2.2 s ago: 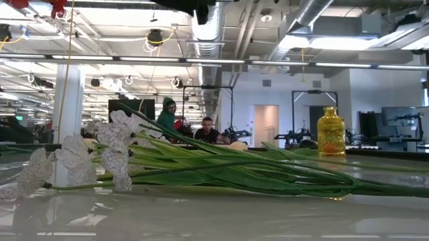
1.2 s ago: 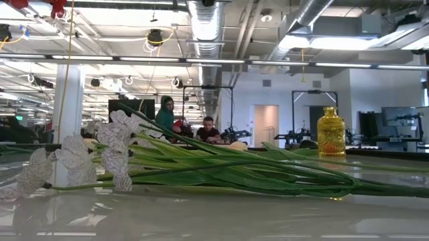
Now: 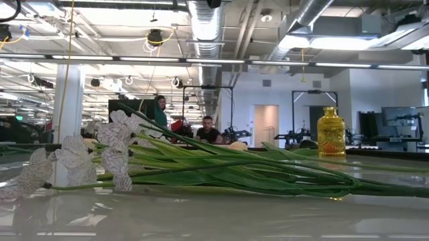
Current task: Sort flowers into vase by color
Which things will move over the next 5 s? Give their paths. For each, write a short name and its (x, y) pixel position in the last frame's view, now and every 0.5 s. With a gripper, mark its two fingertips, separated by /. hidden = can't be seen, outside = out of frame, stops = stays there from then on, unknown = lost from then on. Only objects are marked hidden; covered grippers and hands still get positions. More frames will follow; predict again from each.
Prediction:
red flower sprig: (39, 5) (39, 5) (39, 5) (39, 5) (39, 5) (37, 5) (34, 7) (31, 4) (28, 1) (35, 15) (33, 16)

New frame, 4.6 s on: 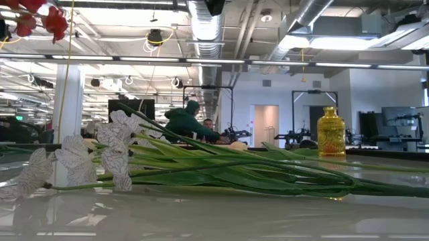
red flower sprig: (36, 17) (33, 16) (29, 14) (29, 13) (34, 13) (40, 12) (47, 11) (53, 9) (58, 8) stops

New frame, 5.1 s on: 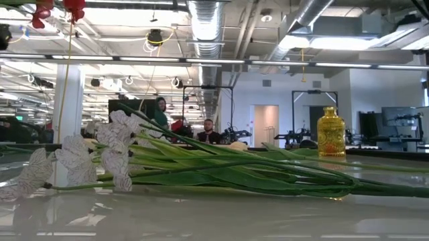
robot's left gripper: outside outside outside outside outside (204, 29)/(208, 24) (241, 83)/(245, 81) (241, 130)/(245, 128) (222, 148)/(225, 147) stops
robot's right gripper: outside outside outside (298, 11)/(297, 13) (300, 70)/(299, 70) (299, 59)/(298, 60) (299, 74)/(297, 74) (302, 79)/(300, 79) (293, 78)/(292, 78) (290, 72)/(289, 72) (290, 72)/(289, 72)

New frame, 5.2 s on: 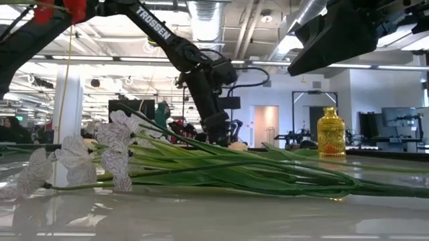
red tulip with green leaves: (298, 150) (298, 150) (298, 150) (298, 150) (298, 150) (288, 136) (279, 113) (272, 84) (260, 62) (244, 53) (242, 47)
robot's left gripper: (224, 146)/(226, 148) (217, 149)/(218, 152) (216, 128)/(218, 128) (214, 94)/(216, 92) (204, 92)/(206, 91) (201, 94)/(203, 92) (207, 88)/(208, 83) (224, 55)/(223, 45) (225, 54)/(225, 42) (225, 52)/(224, 40) (224, 52)/(223, 45)
robot's right gripper: (289, 72)/(288, 72) (276, 75)/(275, 75) (260, 88)/(259, 87) (278, 139)/(273, 137) (284, 157)/(279, 155) (277, 146)/(277, 146) (266, 102)/(266, 102) (264, 74)/(263, 74) (251, 55)/(251, 55) (238, 44)/(238, 44) (233, 40)/(233, 40)

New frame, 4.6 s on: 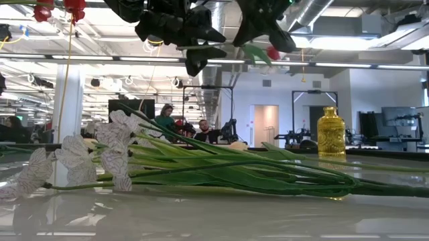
red tulip with green leaves: (241, 51) (243, 46) (243, 39) hidden hidden hidden hidden hidden hidden hidden hidden
robot's left gripper: (225, 52)/(224, 40) (224, 49)/(223, 47) (226, 51)/(226, 51) outside outside outside outside outside outside outside outside
robot's right gripper: (236, 43)/(236, 43) (233, 40)/(233, 39) (234, 43)/(228, 33) (258, 63)/(249, 53) (250, 57)/(243, 55) (215, 14)/(213, 21) outside (175, 1)/(177, 18) outside/(178, 12) outside/(178, 10) outside/(178, 7)

